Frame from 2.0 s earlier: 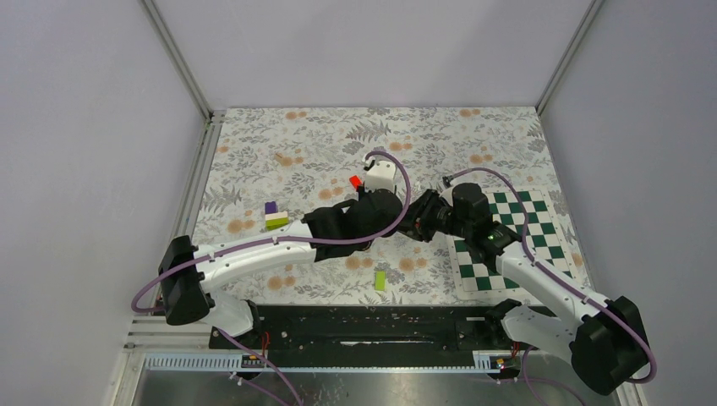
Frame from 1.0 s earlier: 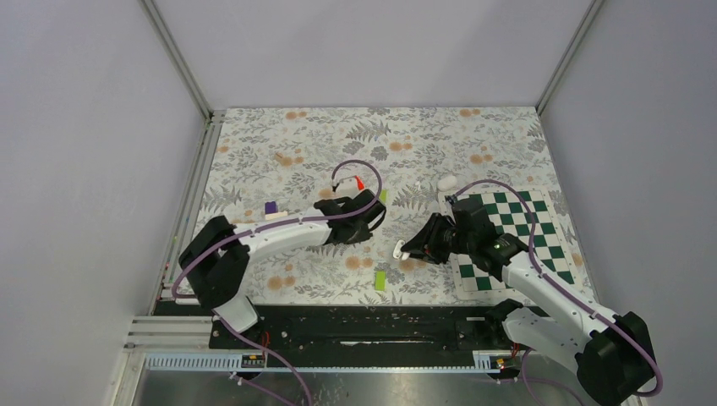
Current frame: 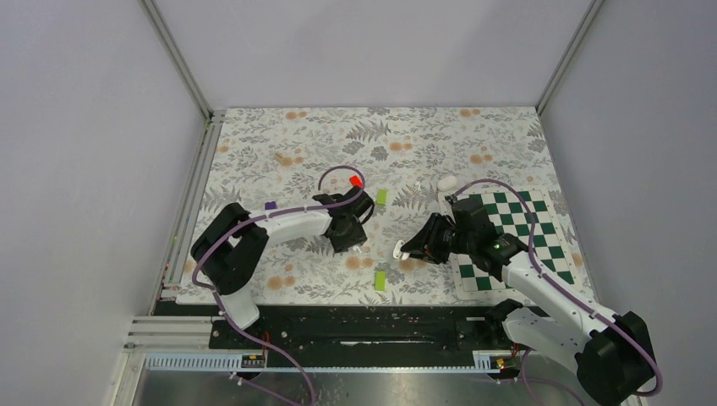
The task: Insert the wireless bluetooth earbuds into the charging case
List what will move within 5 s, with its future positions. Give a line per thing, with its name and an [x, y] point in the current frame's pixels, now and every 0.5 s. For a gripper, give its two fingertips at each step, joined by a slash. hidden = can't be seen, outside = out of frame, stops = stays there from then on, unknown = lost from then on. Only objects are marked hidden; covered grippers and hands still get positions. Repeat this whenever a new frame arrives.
white charging case: [400, 250] [399, 249] [399, 248] [399, 247] [398, 247] [398, 247] [398, 247] [397, 246] [397, 246] [396, 245] [379, 239]
white earbud: [356, 248] [356, 248] [356, 248] [356, 248] [355, 249] [354, 250] [352, 250] [351, 250] [349, 247] [347, 241] [344, 219]
robot's left gripper: [347, 248]/[359, 243] [353, 254]/[364, 248] [350, 250]/[360, 244] [350, 247]/[360, 242] [350, 251]/[358, 246] [352, 252]/[358, 248] [348, 250]/[355, 246] [347, 249]/[353, 247] [348, 249]/[352, 247] [345, 240]/[349, 238] [342, 213]/[346, 212]
robot's right gripper: [402, 249]/[407, 253] [401, 248]/[406, 252] [401, 247]/[405, 251] [401, 247]/[405, 251] [400, 246]/[404, 249] [400, 246]/[404, 250] [400, 246]/[404, 250] [399, 245]/[404, 249] [399, 244]/[403, 248] [399, 244]/[403, 248] [383, 241]/[388, 245]

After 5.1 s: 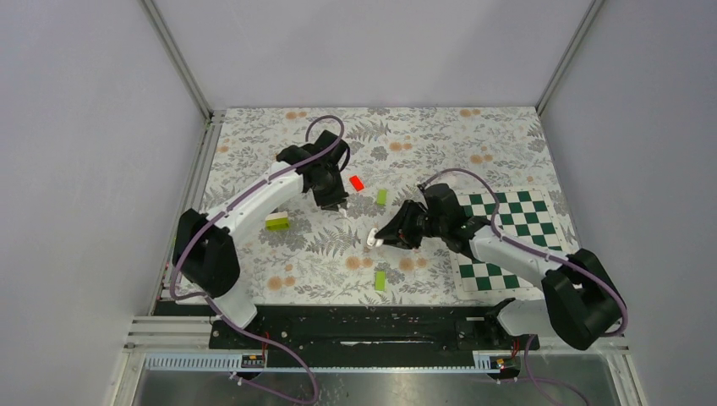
white charging case: [374, 238] [357, 227] stops
robot's right gripper: [376, 236]/[380, 240] [359, 225]/[362, 230] stops

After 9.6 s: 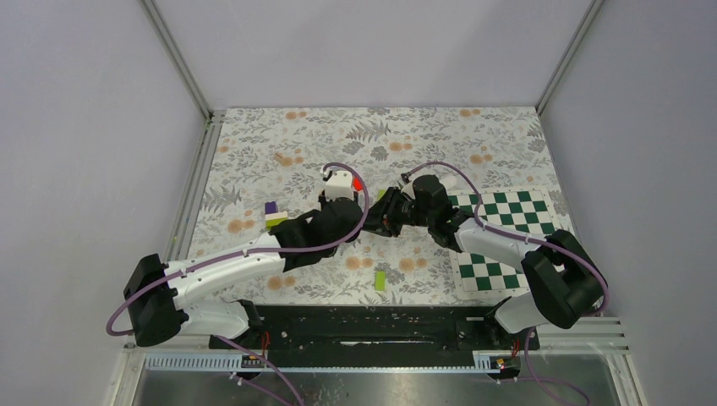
robot's left gripper: [346, 210]/[356, 211] [345, 210]/[357, 211] [340, 208]/[363, 211] [336, 208]/[370, 214] [342, 209]/[371, 218] [351, 207]/[379, 217] [355, 209]/[382, 219] [358, 212]/[382, 220] [351, 204]/[368, 207] stops

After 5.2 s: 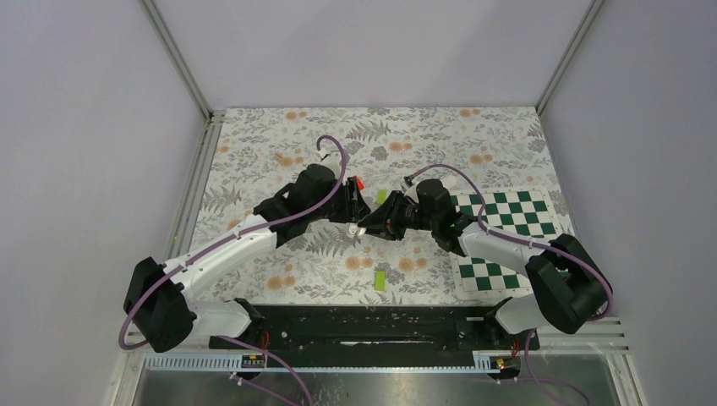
white charging case: [356, 230] [356, 230] [356, 230] [356, 230] [356, 229] [356, 229] [364, 231] [404, 236] [420, 240] [435, 243] [439, 245]
white earbud: [355, 231] [355, 231] [355, 231] [355, 231] [355, 230] [355, 230] [363, 232] [403, 237] [418, 241] [434, 245] [438, 246]
robot's left gripper: [357, 210]/[370, 211] [357, 211]/[370, 212] [355, 216]/[367, 216] [343, 218]/[360, 218] [344, 211]/[359, 210] [353, 215]/[366, 214] [352, 212]/[364, 211] [352, 202]/[368, 201] [395, 184]/[411, 185] [413, 180]/[427, 180] [407, 187]/[420, 185]
robot's right gripper: [359, 224]/[362, 229] [359, 225]/[362, 229] [359, 225]/[362, 230] [359, 224]/[362, 229] [358, 223]/[361, 228] [358, 223]/[361, 228] [362, 226]/[365, 230] [414, 232]/[418, 236] [436, 236]/[440, 241] [441, 242]/[445, 246] [442, 243]/[447, 247]

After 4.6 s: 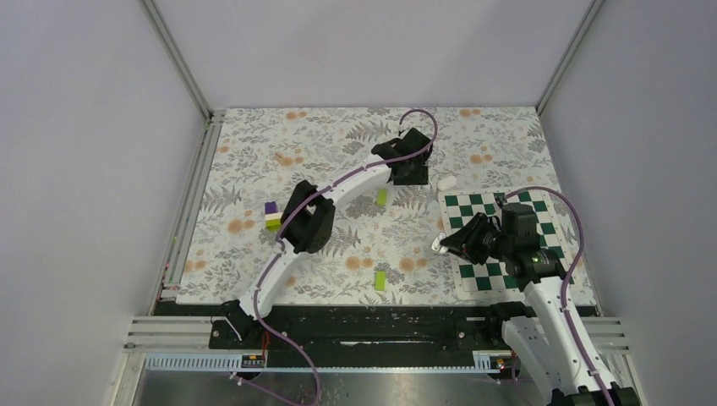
white charging case: [439, 244] [439, 245] [439, 245] [439, 242] [436, 240] [425, 236] [411, 226] [409, 218] [409, 220] [409, 222] [407, 228]
white earbud: [438, 246] [438, 246] [438, 246] [438, 243] [435, 241] [423, 237] [410, 227] [408, 219] [408, 221] [408, 223] [406, 229]
white earbud: [418, 186] [418, 186] [418, 186] [416, 188] [407, 192] [400, 193] [406, 195] [409, 202] [411, 211] [409, 213] [407, 220]
robot's left gripper: [409, 182]/[423, 182] [409, 185]/[421, 183] [413, 183]/[422, 181] [414, 183]/[417, 182] [397, 197]/[401, 196] [395, 178]/[400, 177] [403, 190]/[406, 191] [406, 199]/[408, 200] [407, 206]/[409, 209] stops
robot's right gripper: [442, 242]/[446, 246] [442, 243]/[447, 248] [441, 242]/[446, 246] [442, 239]/[446, 243] [442, 239]/[446, 243] [429, 235]/[432, 240] [413, 220]/[415, 225] [412, 216]/[414, 221] [412, 213]/[414, 218] [412, 217]/[413, 222] [410, 225]/[412, 231]

